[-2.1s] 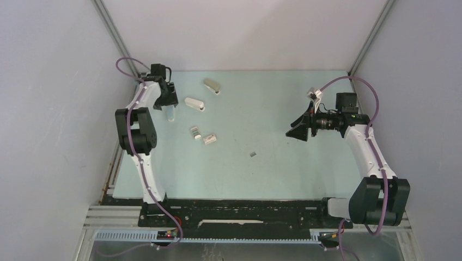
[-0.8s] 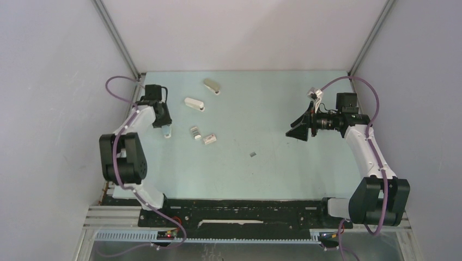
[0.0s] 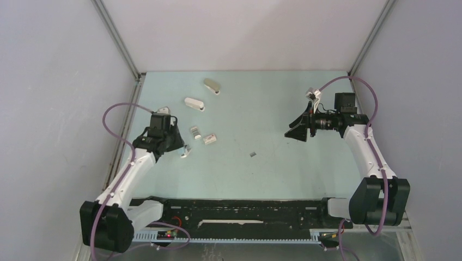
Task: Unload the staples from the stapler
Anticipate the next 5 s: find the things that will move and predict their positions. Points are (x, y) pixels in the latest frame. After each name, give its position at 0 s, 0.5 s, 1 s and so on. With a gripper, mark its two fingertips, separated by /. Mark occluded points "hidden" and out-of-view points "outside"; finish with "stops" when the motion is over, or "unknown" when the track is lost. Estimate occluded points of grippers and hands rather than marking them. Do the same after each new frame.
light blue stapler: (183, 150) (196, 156) (212, 159) (229, 158) (234, 157) (235, 156) (233, 157) (232, 158) (231, 157) (232, 155) (238, 140)
robot's left gripper: (177, 144)/(182, 142) (187, 149)/(193, 148) (205, 150)/(211, 151) (228, 149)/(233, 152) (231, 152)/(236, 156) (222, 147)/(235, 156) (189, 141)/(209, 141) (178, 147)/(197, 143) (178, 147)/(196, 143) (179, 147)/(198, 144) (189, 138)/(205, 139)
robot's right gripper: (285, 134)/(289, 126) (284, 134)/(288, 126) (284, 135)/(288, 126) (284, 135)/(288, 126) (283, 135)/(287, 127) (274, 147)/(275, 134) (257, 155)/(246, 137) (244, 158)/(233, 146) (239, 153)/(234, 147) (239, 152)/(236, 147) (245, 139)/(244, 133)

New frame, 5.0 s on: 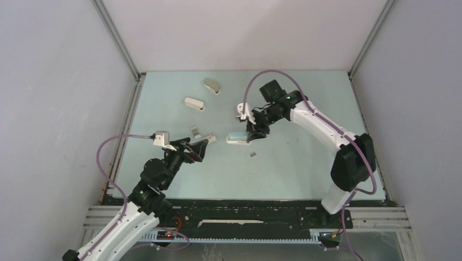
light blue stapler: (238, 138) (255, 142) (261, 136) (261, 130) (261, 124) (260, 123) (260, 123) (261, 127) (260, 134) stops
robot's left gripper: (190, 138)/(207, 139) (214, 142)/(228, 148) (230, 145)/(242, 152) (242, 142)/(252, 150) (247, 138)/(255, 145) (258, 129)/(265, 135) (262, 131)/(264, 133) (258, 136)/(260, 138) (254, 142)/(256, 145) (249, 142)/(252, 146) (245, 141)/(248, 146)
robot's right gripper: (248, 139)/(246, 133) (267, 143)/(267, 138) (269, 139)/(269, 135) (269, 133)/(270, 130) (269, 128)/(269, 125) (267, 129)/(266, 126) (266, 129)/(266, 126) (270, 132)/(270, 128) (272, 137)/(271, 133) (273, 138)/(272, 133) (271, 135)/(270, 129)

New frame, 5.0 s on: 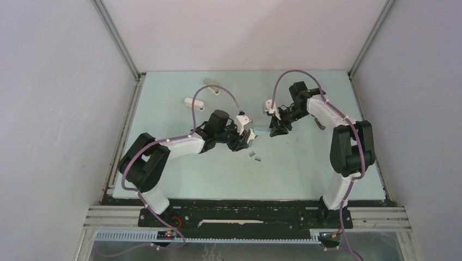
light blue stapler: (257, 134) (256, 133) (254, 135) (254, 136) (259, 136) (277, 126) (297, 121) (308, 121) stops
robot's left gripper: (245, 141)/(248, 145) (244, 141)/(247, 145) (246, 142)/(249, 146) (248, 137)/(254, 144) (232, 129)/(242, 140) (208, 126)/(225, 135) (198, 128)/(217, 133) stops
robot's right gripper: (271, 135)/(270, 129) (269, 135)/(269, 130) (265, 138)/(264, 133) (261, 140)/(260, 135) (265, 142)/(264, 138) (288, 128)/(290, 125) (306, 125)/(310, 122) (313, 127)/(318, 125) (315, 122)/(321, 121) (312, 122)/(317, 121) (311, 120)/(319, 117)

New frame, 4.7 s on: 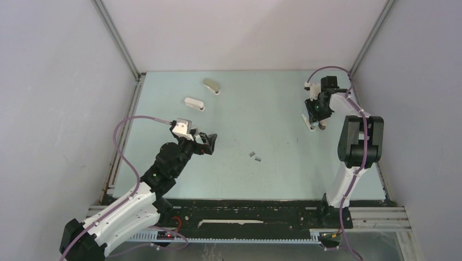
robot's left gripper: (196, 129)/(215, 133) (196, 129)/(215, 133) (196, 129)/(215, 133) (196, 129)/(215, 133) (195, 128)/(214, 132) (195, 128)/(214, 132) (195, 129)/(214, 132) (196, 129)/(215, 132) (192, 129)/(210, 128) (190, 130)/(206, 126) (189, 127)/(205, 120)
robot's right gripper: (311, 123)/(317, 121) (312, 115)/(321, 112) (304, 107)/(313, 103) (295, 108)/(302, 103) (293, 106)/(299, 101) stops

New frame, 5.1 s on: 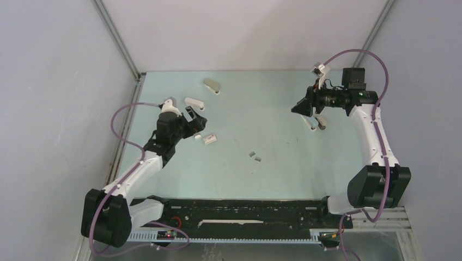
white stapler: (195, 104) (195, 104) (195, 104) (195, 104) (195, 104) (197, 103) (198, 106) (208, 103) (217, 103) (224, 113) (230, 122)
robot's left gripper: (189, 127)/(205, 119) (188, 121)/(204, 113) (185, 101)/(202, 91) (189, 101)/(200, 90) (193, 106)/(200, 97) (198, 105)/(201, 100) (199, 108)/(202, 104) (207, 109)/(211, 105) (219, 107)/(222, 104) (227, 112)/(230, 110) (226, 128)/(230, 128)
robot's right gripper: (292, 110)/(298, 104) (293, 109)/(298, 104) (293, 110)/(299, 105) (294, 109)/(299, 104) (294, 110)/(299, 105) (294, 111)/(299, 106) (293, 112)/(299, 108) (290, 114)/(295, 109) (285, 117)/(290, 112) (276, 122)/(279, 113) (266, 124)/(264, 112)

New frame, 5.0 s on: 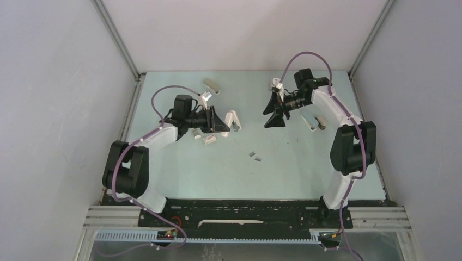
white stapler: (231, 123) (232, 131) (235, 134) (238, 136) (238, 136) (238, 137) (239, 136) (241, 137) stops
robot's left gripper: (226, 130)/(230, 129) (227, 140)/(230, 141) (231, 143)/(233, 144) (233, 143)/(235, 145) (233, 143)/(235, 145) (233, 143)/(235, 145) (234, 142)/(236, 144) (235, 145)/(238, 147) stops
robot's right gripper: (265, 126)/(264, 114) (256, 130)/(255, 119) (246, 138)/(243, 128) (245, 142)/(241, 135) (245, 139)/(243, 136) (248, 136)/(248, 133) (250, 138)/(248, 129) (248, 143)/(242, 131) (249, 146)/(242, 136) (249, 148)/(243, 139) (248, 144)/(244, 139)

